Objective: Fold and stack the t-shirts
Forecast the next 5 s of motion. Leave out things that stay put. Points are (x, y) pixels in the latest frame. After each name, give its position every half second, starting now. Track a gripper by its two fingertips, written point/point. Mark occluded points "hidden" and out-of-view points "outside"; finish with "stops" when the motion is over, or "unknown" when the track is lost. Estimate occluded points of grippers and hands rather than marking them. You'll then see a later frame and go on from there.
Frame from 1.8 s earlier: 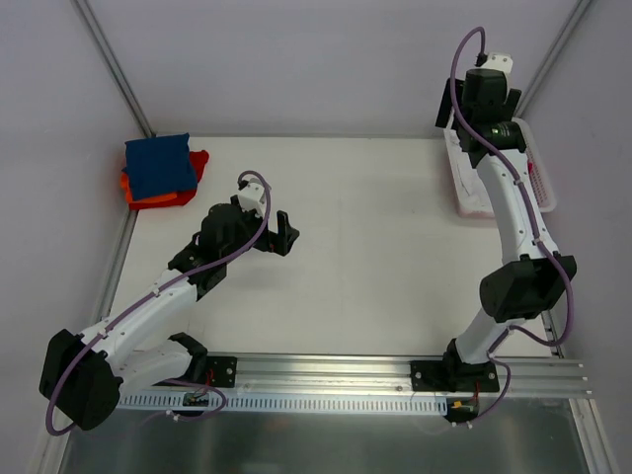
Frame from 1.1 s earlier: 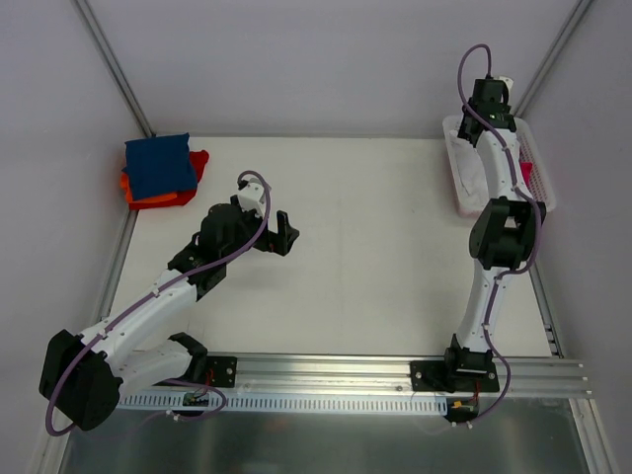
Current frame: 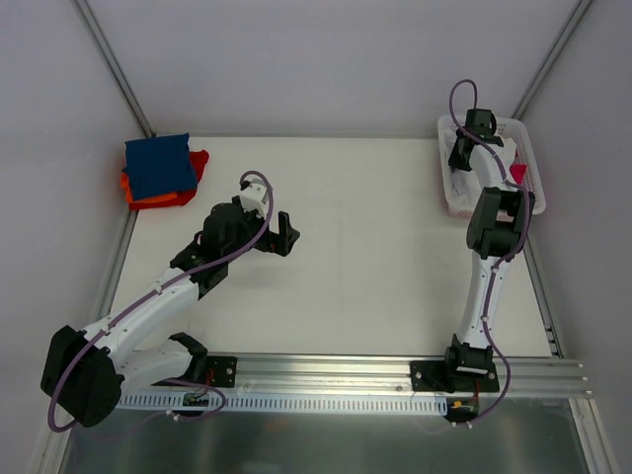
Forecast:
white t-shirt: (484, 169) (487, 154) (490, 140) (467, 150) (444, 207) (420, 262) (400, 281) stops
robot's left gripper: (268, 220)/(298, 232) (268, 222)/(299, 234) (268, 224)/(299, 235) (269, 226)/(299, 237) (269, 229)/(300, 239) (270, 229)/(301, 237) (291, 252)/(320, 258) (330, 303)/(355, 312) (363, 329)/(388, 341) (378, 332)/(390, 339) (383, 336)/(384, 336)
robot's right gripper: (455, 167)/(459, 168) (458, 168)/(459, 168) (492, 121)/(492, 121) (475, 89)/(475, 89) (516, 109)/(517, 109) (388, 208)/(394, 208) (375, 212)/(391, 213) (392, 196)/(409, 197) (402, 186)/(419, 188) stops

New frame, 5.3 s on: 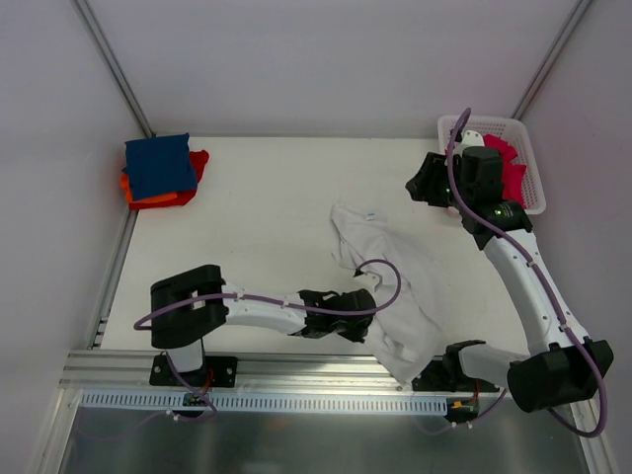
white t-shirt: (394, 284) (337, 274) (327, 271) (325, 271) (325, 271) (325, 271) (311, 272) (299, 272) stops
robot's left gripper: (365, 329)/(366, 330) (285, 284)/(286, 283) (245, 281)/(280, 274) (254, 302)/(268, 298) (262, 304)/(264, 304) (266, 291)/(267, 290) (258, 231)/(259, 231) (242, 218)/(243, 218) (246, 227)/(248, 227) (250, 229)/(251, 229) (251, 231)/(252, 231)
robot's right gripper: (409, 184)/(426, 187) (409, 189)/(426, 192) (407, 191)/(425, 193) (404, 193)/(421, 196) (404, 192)/(421, 195) (392, 208)/(407, 211) (379, 226)/(393, 229) (371, 219)/(385, 222) (348, 192)/(358, 194) (338, 187)/(348, 189) (333, 195)/(344, 196)

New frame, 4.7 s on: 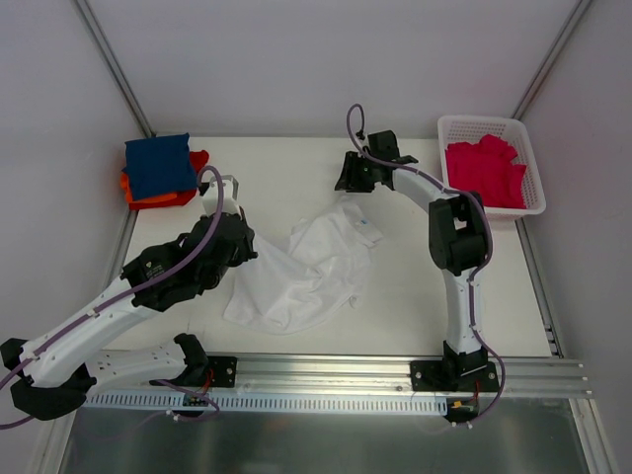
white t-shirt: (303, 272) (303, 272) (303, 273) (304, 259) (315, 229) (339, 244) (345, 261) (338, 263) (335, 256) (332, 247) (330, 238)
robot's left gripper: (250, 230)/(252, 230) (251, 231)/(252, 231) (250, 233)/(251, 233) (244, 229)/(245, 229) (210, 211)/(212, 211) (142, 210)/(143, 210) (165, 212)/(166, 212) (225, 211)/(226, 211) (234, 192)/(235, 192) (237, 174)/(238, 174) (222, 174)/(223, 174)
robot's right gripper: (336, 189)/(346, 190) (334, 206)/(343, 207) (338, 206)/(338, 206) (352, 179)/(352, 179) (414, 141)/(414, 141) (511, 173)/(511, 173) (488, 189)/(488, 189) (430, 204)/(430, 204) (407, 193)/(407, 193) (401, 177)/(401, 177) (413, 175)/(413, 175)

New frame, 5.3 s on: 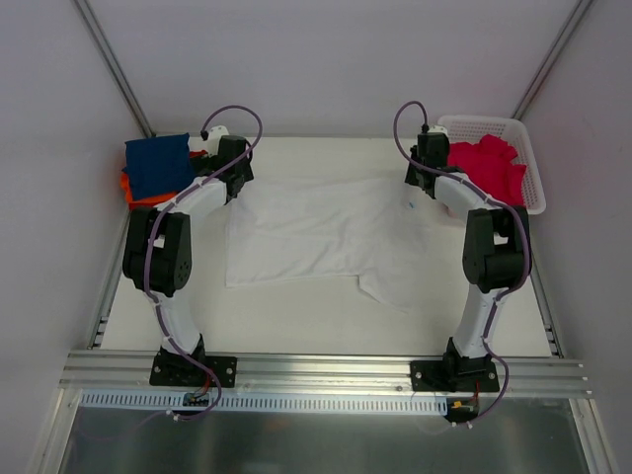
robot's left gripper: (206, 182)/(236, 173) (202, 194)/(234, 184) (219, 229)/(253, 218) (219, 272)/(252, 261) (222, 280)/(249, 269) (232, 281)/(243, 276) (236, 279)/(241, 277) stops
robot's right gripper: (411, 176)/(417, 177) (415, 183)/(429, 185) (405, 217)/(419, 218) (406, 245)/(420, 246) (405, 246)/(419, 247) (406, 252)/(420, 254) (415, 276)/(429, 279) (416, 289)/(426, 292) (410, 289)/(420, 292) (406, 298)/(415, 301) (403, 295)/(411, 298)

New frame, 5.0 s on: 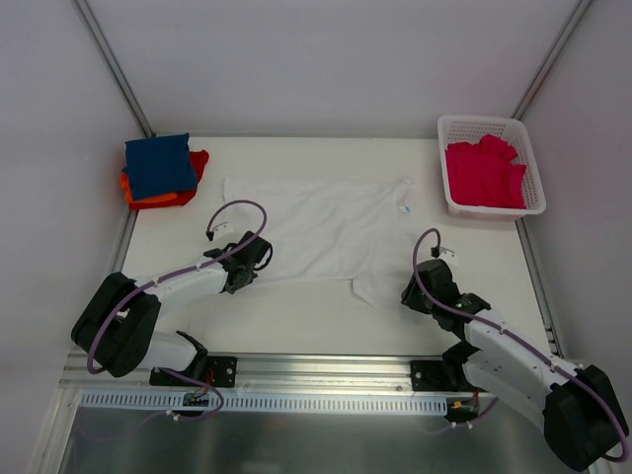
white t-shirt: (327, 237) (327, 237) (328, 228) (326, 210) (302, 202) (306, 233) (322, 192) (339, 121) (334, 110) (336, 172) (338, 213)
robot's left gripper: (237, 278)/(239, 277) (237, 278)/(239, 277) (244, 244)/(246, 243) (221, 167)/(224, 166) (131, 127)/(135, 126) (80, 147)/(83, 148) (207, 92)/(210, 92) (231, 38)/(234, 38) (215, 41)/(218, 40) (244, 184)/(246, 183) (248, 211)/(250, 210)
robot's right gripper: (403, 295)/(411, 298) (404, 294)/(404, 294) (405, 260)/(405, 260) (435, 190)/(435, 190) (492, 148)/(492, 148) (556, 157)/(556, 157) (479, 100)/(479, 100) (475, 63)/(475, 63) (476, 81)/(476, 81) (416, 204)/(416, 204) (428, 223)/(428, 223)

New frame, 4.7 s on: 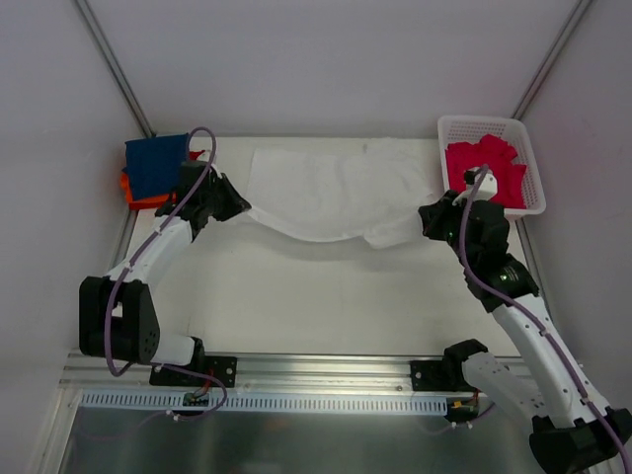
white t-shirt: (338, 192) (339, 223) (340, 233) (342, 241) (343, 254) stops
robot's left gripper: (247, 205)/(249, 204) (248, 220)/(250, 219) (250, 240)/(252, 239) (238, 255)/(262, 240) (237, 251)/(262, 236) (248, 238)/(274, 225) (257, 238)/(282, 226) (261, 235)/(285, 223) (258, 227)/(283, 216) stops
robot's right gripper: (422, 208)/(422, 208) (426, 231)/(426, 231) (425, 248)/(425, 248) (420, 259)/(435, 262) (418, 249)/(418, 249) (404, 220)/(404, 220) (400, 220)/(400, 220) (396, 224)/(396, 224) (401, 215)/(401, 215) (411, 212)/(411, 212) (407, 213)/(407, 213)

